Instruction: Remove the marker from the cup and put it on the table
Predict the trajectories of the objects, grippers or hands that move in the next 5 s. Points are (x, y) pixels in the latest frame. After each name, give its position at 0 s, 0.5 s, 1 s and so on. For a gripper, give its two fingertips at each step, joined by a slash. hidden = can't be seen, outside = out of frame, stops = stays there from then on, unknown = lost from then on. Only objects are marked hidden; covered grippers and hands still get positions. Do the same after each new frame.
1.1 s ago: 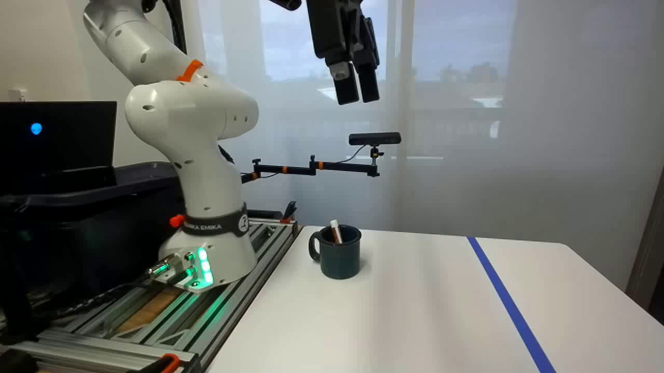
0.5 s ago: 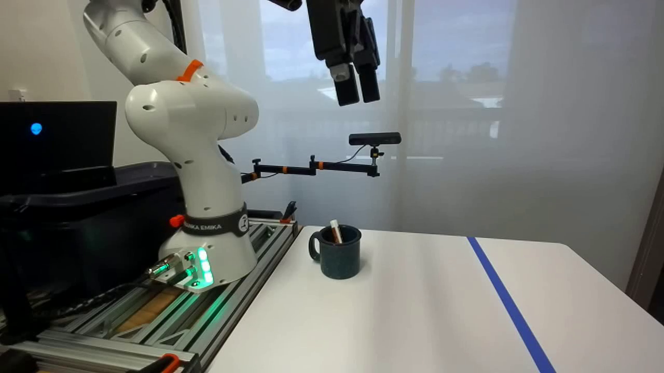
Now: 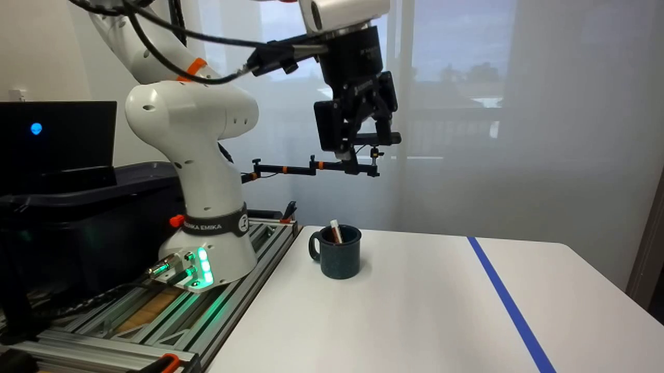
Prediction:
gripper: (353, 174)/(384, 147) (379, 201)/(415, 173) (370, 206)/(405, 187) (364, 213)/(401, 195) (361, 213)/(397, 195) (347, 217)/(380, 202) (340, 224)/(367, 213) (338, 227)/(356, 220) (338, 228)/(348, 225) (332, 227)/(344, 223) (328, 230)/(339, 227)

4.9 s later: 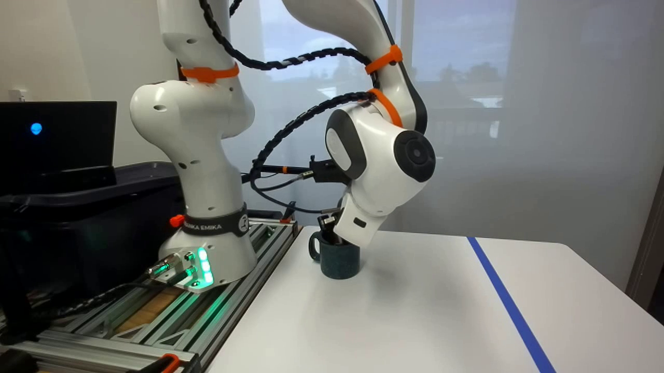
red and white marker: (341, 246) (341, 247) (345, 240) (356, 221) (382, 228) (400, 263) (391, 310) (383, 321) stops
gripper: (328, 230)/(339, 227) (326, 233)/(335, 230) (328, 226)/(335, 224) (341, 208)/(347, 204) (363, 216)/(370, 213) (385, 247)/(395, 245) (377, 292)/(387, 291) (369, 305)/(378, 305) (369, 300)/(396, 296) (384, 261)/(412, 248) (379, 218)/(393, 204)

